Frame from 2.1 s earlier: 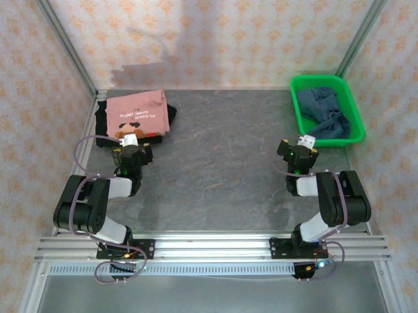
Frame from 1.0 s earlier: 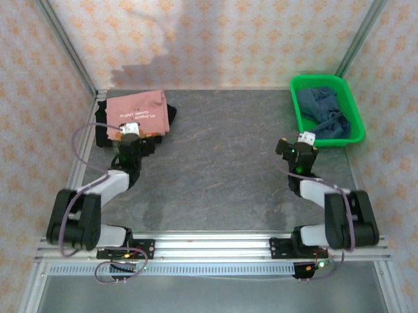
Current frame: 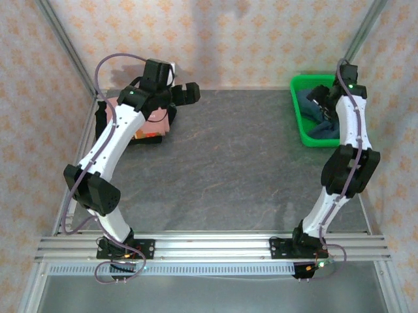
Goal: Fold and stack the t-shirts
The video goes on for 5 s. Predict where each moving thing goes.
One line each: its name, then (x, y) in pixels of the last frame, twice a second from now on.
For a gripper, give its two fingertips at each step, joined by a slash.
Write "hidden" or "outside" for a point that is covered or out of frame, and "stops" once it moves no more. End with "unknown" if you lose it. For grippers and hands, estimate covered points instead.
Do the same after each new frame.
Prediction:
blue t-shirt: (323, 113) (323, 113) (323, 113) (312, 101) (281, 67) (236, 84) (222, 135) (229, 136) (232, 137) (241, 144) (244, 148)
robot's left gripper: (174, 96)/(197, 93) (168, 109)/(192, 108) (157, 114)/(182, 112) (151, 111)/(175, 107) (156, 91)/(180, 86) (133, 83)/(157, 75) (141, 121)/(164, 115) (173, 138)/(192, 137) (187, 144)/(198, 138) (195, 142)/(202, 134) (203, 134)/(209, 126)
robot's right gripper: (309, 100)/(326, 112) (313, 118)/(325, 129) (316, 126)/(316, 126) (314, 82)/(314, 82) outside outside (243, 133)/(243, 133) (271, 134)/(271, 134) (275, 146)/(276, 146) (282, 169)/(282, 169) (284, 178)/(284, 178)

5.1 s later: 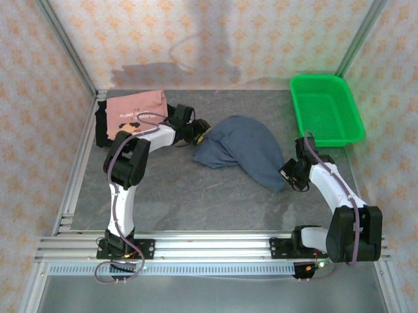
blue t-shirt: (244, 149) (245, 149) (246, 148) (242, 141) (234, 108) (225, 61) (200, 52) (190, 66) (185, 84) (180, 105) (175, 125)
robot's left gripper: (204, 136)/(211, 129) (208, 134)/(213, 128) (213, 130)/(213, 130) (211, 106)/(211, 106) (204, 47)/(204, 47) (138, 11)/(138, 11) outside outside (174, 59)/(174, 59) (197, 111)/(197, 111) (101, 35)/(101, 35)
robot's right gripper: (285, 178)/(285, 178) (285, 179)/(285, 179) (285, 179)/(285, 179) (284, 160)/(284, 161) (284, 93)/(284, 93) (294, 23)/(294, 23) (290, 5)/(290, 5) (270, 18)/(270, 18) (283, 50)/(283, 50) (300, 80)/(300, 80) (257, 81)/(257, 81)

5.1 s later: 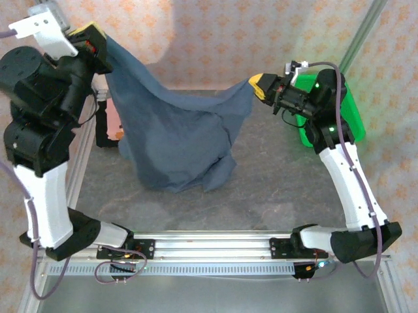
blue t-shirt: (174, 129) (193, 138) (209, 152) (212, 157) (213, 157) (218, 153) (205, 149) (192, 148) (189, 147) (185, 155) (204, 149)
robot's left gripper: (98, 27)/(98, 27) (172, 27)/(172, 27) (196, 84)/(216, 79) (180, 164)/(200, 158) (176, 197)/(195, 189) (188, 182)/(188, 182) (164, 120)/(164, 120) (143, 105)/(143, 105) (142, 102)/(142, 102) (162, 99)/(162, 99) (202, 100)/(208, 101)
robot's right gripper: (250, 82)/(250, 82) (267, 96)/(267, 96) (276, 106)/(276, 106) (274, 115)/(274, 115) (273, 116)/(273, 116) (272, 118)/(272, 118) (276, 125)/(276, 125) (278, 132)/(278, 132) (276, 139)/(276, 139) (275, 151)/(275, 152) (271, 148)/(271, 148)

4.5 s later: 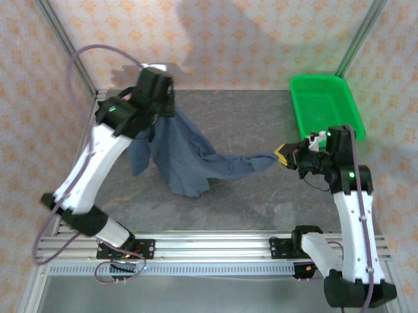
blue t-shirt: (185, 155) (204, 149) (211, 147) (211, 147) (211, 147) (210, 147) (198, 154) (189, 158) (189, 158) (191, 157) (198, 150)
robot's left gripper: (163, 98)/(163, 98) (202, 101)/(208, 101) (173, 106)/(193, 101) (161, 172)/(174, 163) (169, 170)/(179, 164) (176, 168)/(176, 168) (135, 138)/(135, 138) (137, 145)/(137, 145) (139, 146)/(139, 146) (139, 146)/(139, 146) (130, 95)/(130, 95)
robot's right gripper: (275, 151)/(275, 152) (271, 148)/(271, 148) (272, 153)/(272, 153) (272, 160)/(272, 160) (272, 164)/(273, 164) (273, 163)/(273, 163) (251, 178)/(252, 179) (262, 169)/(269, 176) (254, 164)/(264, 167) (251, 169)/(251, 169) (274, 131)/(274, 131)

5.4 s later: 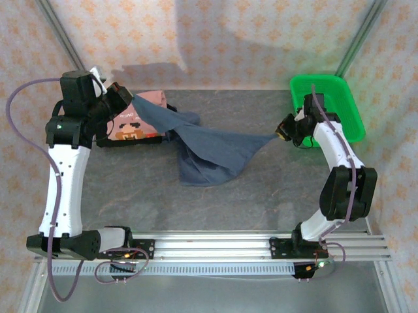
blue t-shirt: (204, 144) (204, 121) (204, 98) (207, 98) (214, 130) (222, 163) (222, 163) (222, 163) (223, 150) (226, 117) (228, 84)
robot's left gripper: (131, 94)/(131, 94) (134, 88)/(134, 88) (132, 23)/(132, 23) (126, 52)/(126, 52) (140, 179)/(140, 179) (141, 183)/(141, 183) (142, 180)/(142, 180) (141, 176)/(141, 176) (139, 157)/(139, 157) (101, 4)/(101, 4) outside
robot's right gripper: (276, 132)/(276, 132) (279, 143)/(279, 143) (292, 90)/(293, 90) (306, 89)/(306, 89) (281, 189)/(287, 195) (280, 192)/(286, 199) (271, 219)/(279, 224) (273, 217)/(278, 220) (281, 177)/(281, 177) (345, 56)/(345, 56) (358, 36)/(358, 36)

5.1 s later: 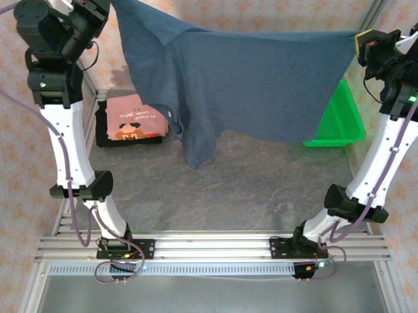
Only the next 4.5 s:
blue t-shirt: (229, 80) (234, 60) (240, 39) (239, 107) (230, 132) (221, 153) (217, 163) stops
robot's left gripper: outside (152, 10)/(152, 10) outside (158, 120)/(158, 120) (138, 183)/(138, 183) (134, 195)/(134, 195) (111, 179)/(130, 163) (120, 186)/(135, 171) (130, 209)/(137, 201) (135, 203)/(141, 194)
robot's right gripper: (356, 37)/(356, 37) (344, 29)/(344, 29) (355, 7)/(355, 7) (311, 129)/(311, 129) (307, 176)/(307, 176) (303, 197)/(303, 197) (307, 178)/(317, 194) (290, 183)/(302, 200) (280, 199)/(291, 213) (280, 199)/(291, 213)

